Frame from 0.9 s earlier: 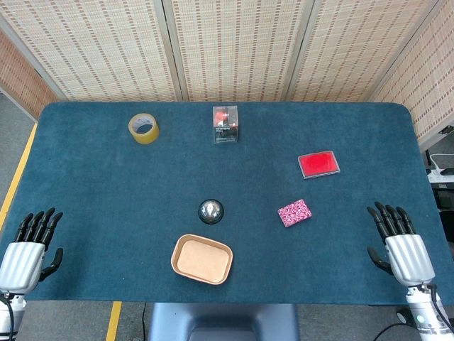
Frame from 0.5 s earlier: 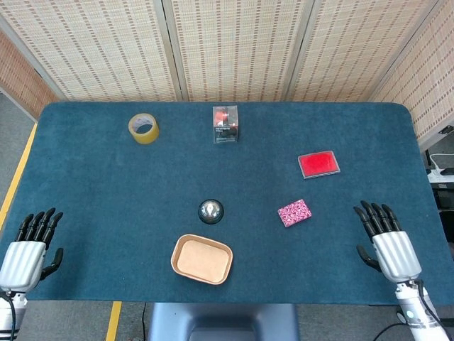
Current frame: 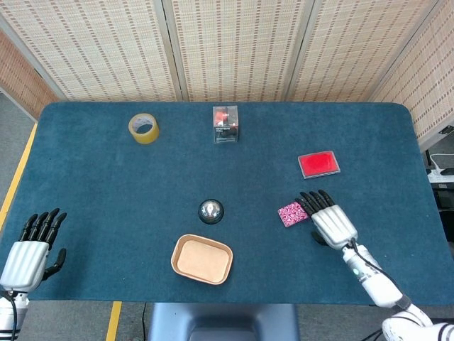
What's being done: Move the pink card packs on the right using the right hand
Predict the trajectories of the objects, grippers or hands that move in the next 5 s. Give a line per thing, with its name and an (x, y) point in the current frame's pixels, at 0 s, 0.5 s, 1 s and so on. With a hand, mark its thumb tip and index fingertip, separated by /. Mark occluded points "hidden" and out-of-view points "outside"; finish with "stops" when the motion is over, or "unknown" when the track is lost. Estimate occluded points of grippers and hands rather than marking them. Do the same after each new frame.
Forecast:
pink patterned card pack: (294, 213) (294, 213) (294, 213) (294, 213) (293, 213) (280, 208) (260, 205) (253, 205) stops
left robot hand: (64, 250)/(65, 214) (62, 250)/(62, 214) (62, 251)/(63, 215) (64, 251)/(65, 215) (64, 251)/(66, 215) (66, 251)/(68, 216) (66, 251)/(69, 216) (67, 251)/(69, 216) (68, 252)/(70, 217) (70, 254)/(74, 218) (71, 254)/(75, 218)
right robot hand: (313, 233)/(296, 200) (305, 228)/(288, 198) (300, 225)/(285, 199) (298, 224)/(287, 202) (297, 223)/(286, 200) (284, 219)/(273, 196) (265, 216)/(252, 193) (258, 215)/(242, 187) (286, 219)/(268, 192) (298, 222)/(282, 197) (298, 224)/(283, 202)

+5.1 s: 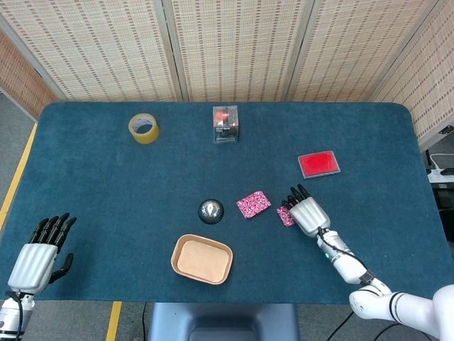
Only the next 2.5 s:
pink patterned card pack: (294, 213) (294, 214) (294, 212) (289, 228) (286, 251) (285, 254)
right robot hand: (297, 224)/(282, 202) (297, 224)/(284, 204) (297, 222)/(284, 202) (293, 237)/(279, 217) (291, 260)/(275, 240) (290, 263)/(275, 244)

